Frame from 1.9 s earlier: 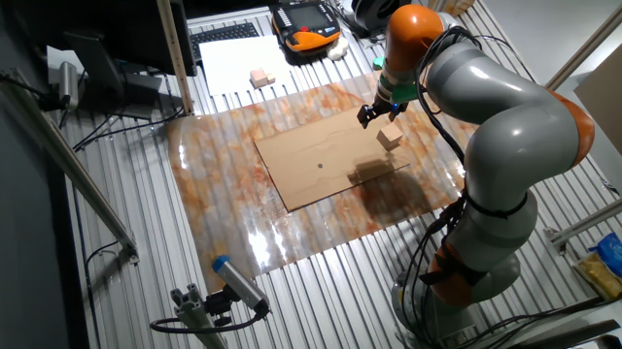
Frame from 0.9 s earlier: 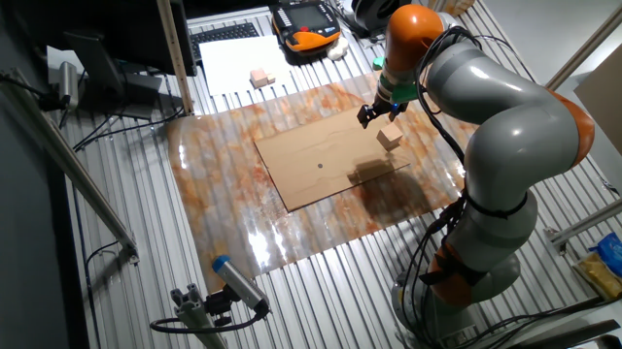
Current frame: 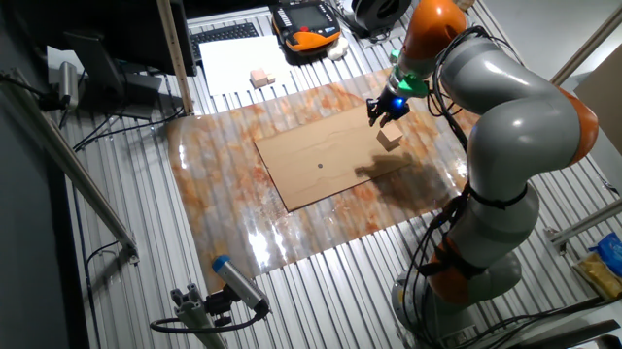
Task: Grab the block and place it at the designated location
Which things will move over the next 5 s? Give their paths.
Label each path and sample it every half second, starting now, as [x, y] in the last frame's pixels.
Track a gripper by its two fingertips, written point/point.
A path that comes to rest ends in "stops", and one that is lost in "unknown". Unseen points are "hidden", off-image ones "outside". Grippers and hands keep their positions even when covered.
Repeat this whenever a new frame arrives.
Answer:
gripper: [370, 123]/[380, 125] [376, 123]/[376, 123] [382, 121]/[382, 121] [393, 124]/[393, 124] [406, 127]/[406, 127] [411, 126]/[411, 126] [411, 126]/[411, 126] [411, 126]/[411, 126] [401, 125]/[409, 125] [391, 124]/[408, 122] [383, 127]/[405, 123]

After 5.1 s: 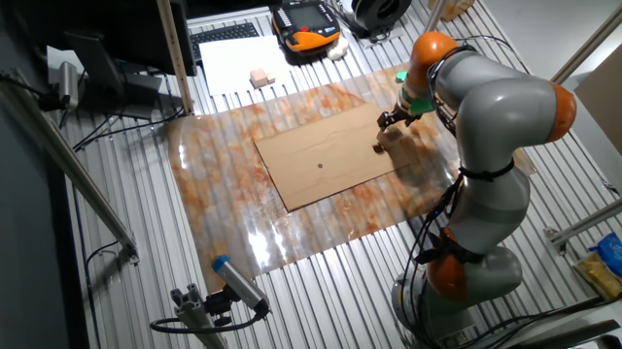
wooden block: [390, 137] [390, 137] [390, 137] [390, 137] [391, 136] [401, 131] [397, 133] [398, 133] [398, 133] [397, 133] [386, 126]

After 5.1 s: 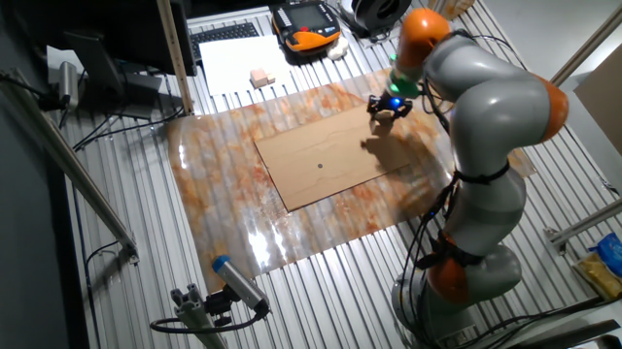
wooden block: [382, 123] [368, 132] [358, 145] [341, 147] [330, 151] [328, 154] [325, 156] [322, 159] stops
gripper: [373, 119]/[390, 121] [359, 127]/[376, 131] [348, 139]/[365, 144] [333, 140]/[350, 146] [323, 143]/[340, 150] [321, 146]/[337, 153] [318, 146]/[334, 155] [317, 150]/[332, 158] [317, 150]/[331, 159] [317, 148]/[333, 158] [324, 142]/[340, 152]

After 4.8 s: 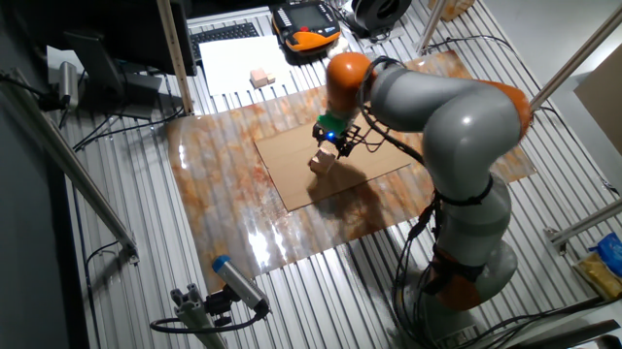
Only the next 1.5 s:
gripper: [320, 145]/[337, 156] [330, 138]/[343, 144] [350, 128]/[352, 128] [366, 123]/[366, 123]

